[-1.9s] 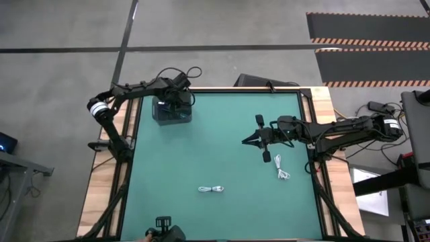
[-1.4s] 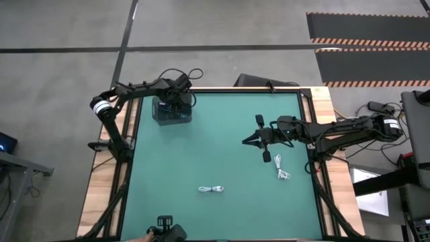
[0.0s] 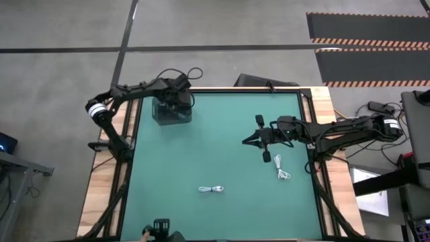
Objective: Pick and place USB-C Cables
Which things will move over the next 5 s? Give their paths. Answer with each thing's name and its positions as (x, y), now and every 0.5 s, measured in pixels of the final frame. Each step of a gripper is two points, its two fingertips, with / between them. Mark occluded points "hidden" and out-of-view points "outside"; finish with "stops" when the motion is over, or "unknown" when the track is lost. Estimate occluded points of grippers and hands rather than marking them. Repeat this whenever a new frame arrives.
white coiled USB-C cable: (282, 168) (282, 168) (282, 168) (282, 168) (282, 168) (282, 168) (281, 168) (281, 168) (275, 165) (246, 157) (226, 154)
robot's left gripper: (176, 98)/(176, 103) (186, 104)/(187, 110) (196, 136)/(196, 143) (204, 158)/(203, 166) (204, 161)/(203, 168) (202, 160)/(201, 167) (202, 157)/(202, 165) (202, 157)/(202, 164) (204, 158)/(203, 165) (212, 159)/(212, 167) (217, 152)/(217, 159)
robot's right gripper: (242, 142)/(242, 142) (241, 141)/(241, 141) (241, 140)/(241, 140) (244, 162)/(244, 162) (266, 173)/(266, 173) (280, 171)/(280, 171) (277, 171)/(283, 166) (275, 171)/(279, 168) (273, 168)/(273, 168) (242, 163)/(243, 163) (222, 159)/(222, 158)

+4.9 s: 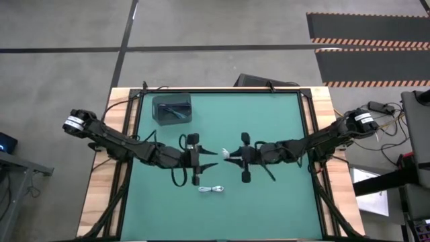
white coiled USB-C cable: (226, 154) (224, 156) (222, 156) (222, 155) (221, 154) (218, 150) (201, 131) (191, 117) hidden (167, 108) (170, 108)
robot's left gripper: (217, 153)/(217, 161) (216, 152)/(216, 160) (219, 152)/(219, 160) (221, 154)/(221, 159) (221, 155)/(221, 156) (219, 151)/(219, 152) (202, 130)/(202, 131) (186, 110)/(186, 110) (177, 110)/(177, 110) (175, 107)/(175, 107) (179, 105)/(179, 106)
robot's right gripper: (224, 158)/(224, 158) (220, 159)/(220, 158) (219, 160)/(219, 159) (219, 159)/(219, 159) (219, 160)/(218, 157) (221, 160)/(220, 152) (232, 155)/(232, 146) (236, 153)/(236, 145) stops

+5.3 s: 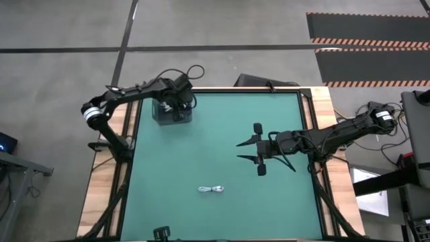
robot's left gripper: (182, 105)/(182, 105) (183, 108)/(183, 108) (182, 110)/(183, 110) (182, 109)/(183, 111) (183, 104)/(184, 106) (191, 116)/(192, 118) (198, 150)/(198, 152) (207, 178)/(207, 181) (213, 188)/(213, 190) (214, 190)/(214, 192) (213, 187)/(213, 195)

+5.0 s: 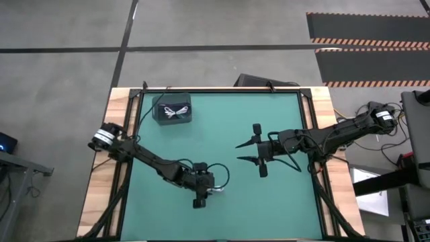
white coiled USB-C cable: (211, 189) (211, 189) (211, 189) (211, 189) (211, 189) (208, 186) (199, 170) (191, 151) (184, 134) (177, 117) (172, 104)
robot's left gripper: (213, 187)/(213, 195) (213, 184)/(213, 194) (212, 186)/(212, 193) (212, 187)/(212, 192) (210, 190)/(210, 190) (206, 187)/(206, 188) (198, 171)/(198, 172) (188, 150)/(188, 151) (182, 134)/(182, 135) (175, 116)/(175, 117) (169, 102)/(170, 103)

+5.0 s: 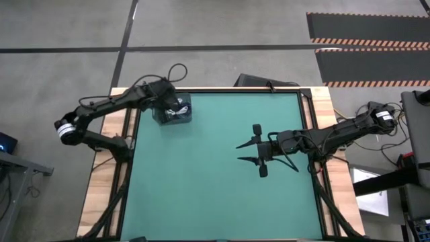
robot's left gripper: (169, 102)/(170, 103) (172, 100)/(172, 100) (174, 104)/(174, 105) (175, 105)/(175, 106) stops

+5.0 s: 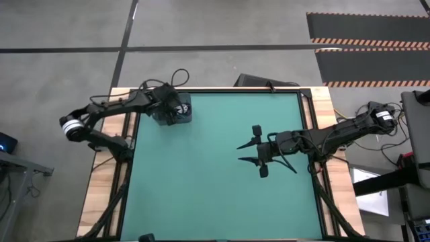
robot's left gripper: (175, 102)/(177, 107) (183, 111)/(185, 117) (188, 142)/(187, 149) (178, 160)/(177, 160) (169, 150)/(169, 150) (158, 138)/(158, 138) (159, 135)/(159, 135) (160, 135)/(160, 135) (160, 135)/(160, 135) (166, 139)/(166, 139) (169, 145)/(169, 145)
robot's right gripper: (238, 158)/(237, 150) (239, 155)/(238, 147) (243, 149)/(243, 141) (256, 146)/(256, 138) (261, 141)/(262, 133) (265, 137)/(265, 129) (270, 134)/(272, 126) (278, 132)/(279, 124) (283, 132)/(284, 124) (277, 136)/(278, 128) (274, 138)/(275, 133)

